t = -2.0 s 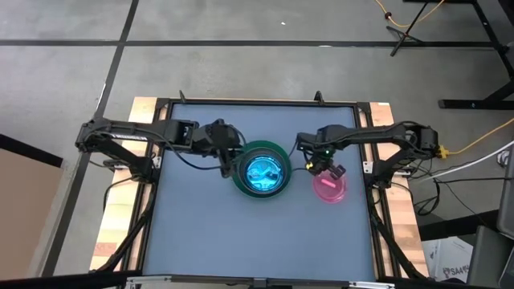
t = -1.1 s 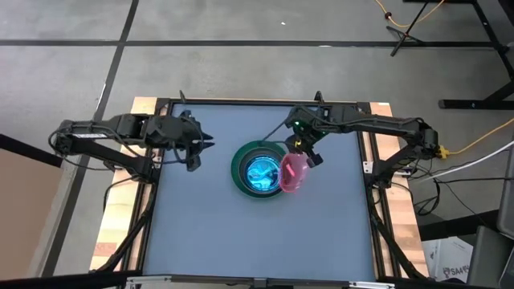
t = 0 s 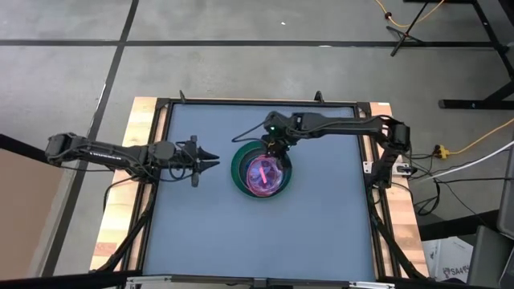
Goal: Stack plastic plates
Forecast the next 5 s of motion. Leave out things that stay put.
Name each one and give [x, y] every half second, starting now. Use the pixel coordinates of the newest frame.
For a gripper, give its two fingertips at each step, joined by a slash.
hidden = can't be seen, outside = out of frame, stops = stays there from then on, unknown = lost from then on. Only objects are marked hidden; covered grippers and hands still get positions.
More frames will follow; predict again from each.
robot's left gripper: [220, 158]/[220, 162] [219, 156]/[220, 160] [220, 155]/[220, 159] [220, 154]/[220, 159] [219, 151]/[219, 156] [214, 150]/[214, 154] [210, 150]/[210, 154] [207, 147]/[207, 151] [203, 140]/[204, 144] stops
robot's right gripper: [266, 156]/[266, 156] [265, 155]/[265, 155] [266, 152]/[266, 152] [266, 153]/[266, 151] [269, 154]/[268, 150] [280, 142]/[279, 138] [308, 128]/[307, 123] [333, 133]/[334, 128] [353, 142]/[353, 137] [345, 148]/[346, 143] [325, 156]/[325, 152]

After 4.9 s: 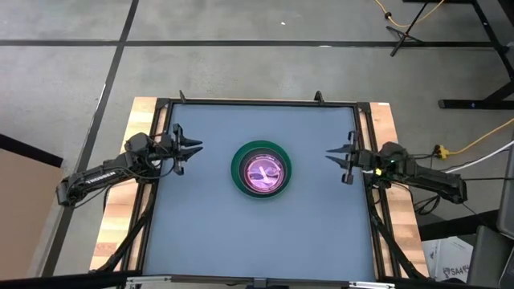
robot's left gripper: [203, 143]/[203, 148] [203, 143]/[203, 148] [204, 145]/[204, 149] [204, 147]/[205, 151] [204, 147]/[205, 151] [205, 148]/[205, 153] [206, 156]/[205, 161] stops

